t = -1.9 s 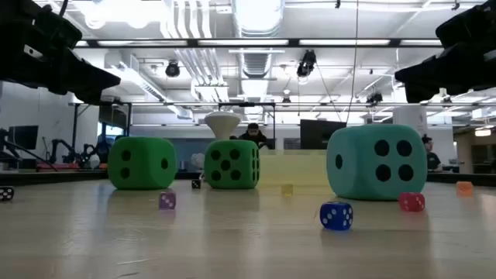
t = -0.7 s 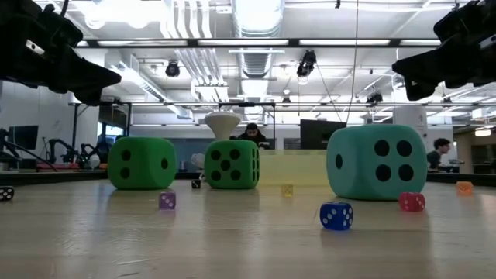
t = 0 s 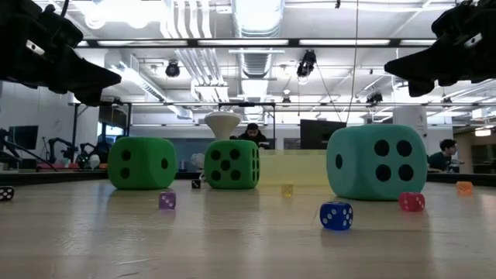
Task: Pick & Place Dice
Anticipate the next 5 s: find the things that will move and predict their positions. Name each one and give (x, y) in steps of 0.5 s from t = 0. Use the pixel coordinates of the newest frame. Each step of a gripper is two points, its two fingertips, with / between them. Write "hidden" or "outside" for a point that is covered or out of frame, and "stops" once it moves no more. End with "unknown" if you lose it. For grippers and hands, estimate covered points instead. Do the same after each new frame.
robot's left gripper: (120, 79)/(119, 78) (124, 82)/(123, 80) (125, 69)/(124, 67) (126, 64)/(125, 62) (126, 62)/(125, 61) (126, 61)/(125, 60) (126, 63)/(125, 61) (127, 64)/(126, 62) (127, 64)/(126, 62) (127, 64)/(126, 63) (133, 58)/(132, 56)
robot's right gripper: (385, 70)/(383, 71) (384, 70)/(383, 72) (387, 37)/(386, 39) (396, 68)/(394, 71) (428, 104)/(429, 108) (470, 142)/(470, 144) (466, 169)/(467, 170) (470, 195)/(470, 192) (461, 188)/(461, 188) (456, 176)/(456, 176) (379, 106)/(381, 107)

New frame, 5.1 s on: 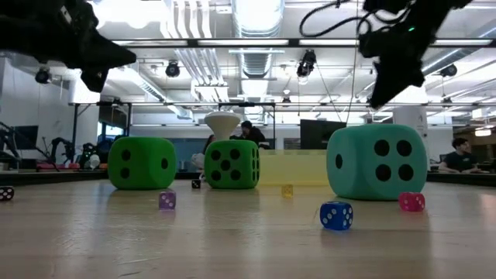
robot's left gripper: (137, 59)/(136, 58) (155, 73)/(155, 72) (155, 75)/(155, 74) (155, 76)/(155, 74) (155, 76)/(155, 74) (155, 76)/(155, 74) (155, 76)/(155, 74) (155, 76)/(155, 75) (155, 77)/(155, 76) (154, 78)/(154, 77) (158, 76)/(158, 74)
robot's right gripper: (371, 109)/(372, 110) (340, 131)/(341, 131) (332, 163)/(332, 163) (334, 167)/(336, 167) (338, 148)/(341, 148) (352, 80)/(347, 84) (399, 82)/(379, 83) (399, 119)/(371, 113) (382, 98)/(361, 92) (389, 107)/(368, 101) (383, 124)/(366, 112)

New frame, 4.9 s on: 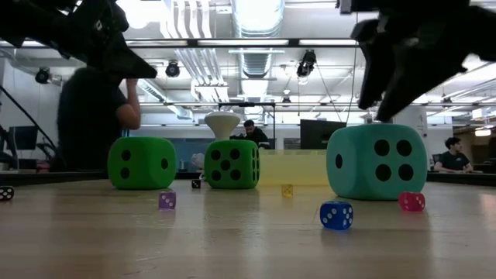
large teal die: (377, 162) (380, 161) (374, 162) (370, 162) (353, 163) (351, 163) (355, 153) (350, 128) (319, 103) (294, 115) (286, 131)
robot's left gripper: (157, 75)/(157, 74) (166, 74)/(165, 71) stops
robot's right gripper: (381, 121)/(364, 109) (394, 125)/(376, 116) (390, 112)/(372, 105) (386, 146)/(369, 132) (368, 166)/(361, 157) (362, 161)/(360, 158) (364, 130)/(364, 129) (356, 92)/(356, 92) (324, 79)/(324, 79) (294, 95)/(294, 95) (282, 124)/(282, 124)

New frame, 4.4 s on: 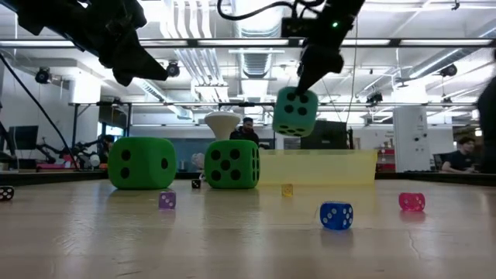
large teal die: (295, 112) (288, 128) (280, 145) (273, 161) (270, 162) stops
small pink die: (412, 201) (412, 201) (412, 201) (412, 201) (412, 201) (412, 201) (412, 201) (412, 201) (412, 201) (408, 201) (397, 200)
robot's left gripper: (167, 78)/(166, 75) (167, 77)/(166, 75) (167, 77)/(166, 74) (167, 77)/(166, 74) (167, 77)/(166, 75) (167, 77)/(166, 75) (167, 78)/(167, 75) (188, 65)/(188, 62) (187, 66)/(186, 63) (183, 73)/(182, 70) (180, 79)/(178, 76)
robot's right gripper: (298, 93)/(298, 93) (284, 119)/(284, 119) (277, 134)/(277, 134) (275, 145)/(275, 145) (273, 147)/(273, 146) (272, 138)/(273, 133) (285, 86)/(284, 91) (354, 68)/(352, 76) (394, 102)/(386, 112) (416, 171)/(402, 175) (422, 194)/(407, 194)

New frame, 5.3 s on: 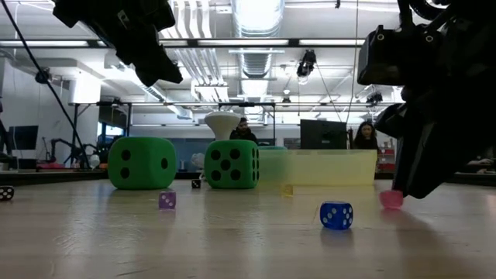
robot's right gripper: (412, 194)/(399, 193) (396, 188)/(385, 187) (387, 199)/(376, 197) (385, 207)/(381, 206) (388, 201)/(384, 201) (357, 152)/(356, 153) (322, 106)/(323, 108) (327, 138)/(329, 139) (319, 157)/(320, 157) (321, 161)/(322, 161) (319, 162)/(325, 163)

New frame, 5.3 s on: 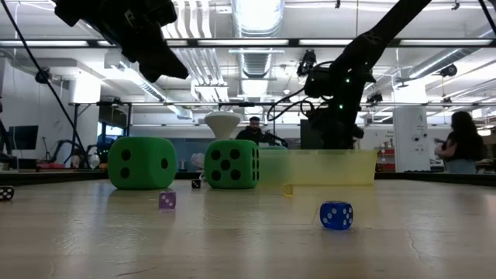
robot's left gripper: (186, 76)/(185, 73) (185, 78)/(184, 74) (183, 69)/(181, 64) (177, 112)/(175, 110) (164, 111)/(156, 111) (182, 148)/(152, 152) (185, 166)/(146, 172) (180, 198)/(144, 209) (184, 196)/(155, 206) (182, 197)/(154, 206) (171, 201)/(162, 204)
robot's right gripper: (326, 164)/(331, 164) (327, 163)/(331, 163) (319, 126)/(325, 128) (327, 59)/(330, 67) (336, 61)/(339, 68) (341, 54)/(343, 62) (343, 48)/(345, 57) (343, 47)/(345, 57) (343, 47)/(345, 57) (344, 45)/(346, 55) (346, 41)/(347, 52)

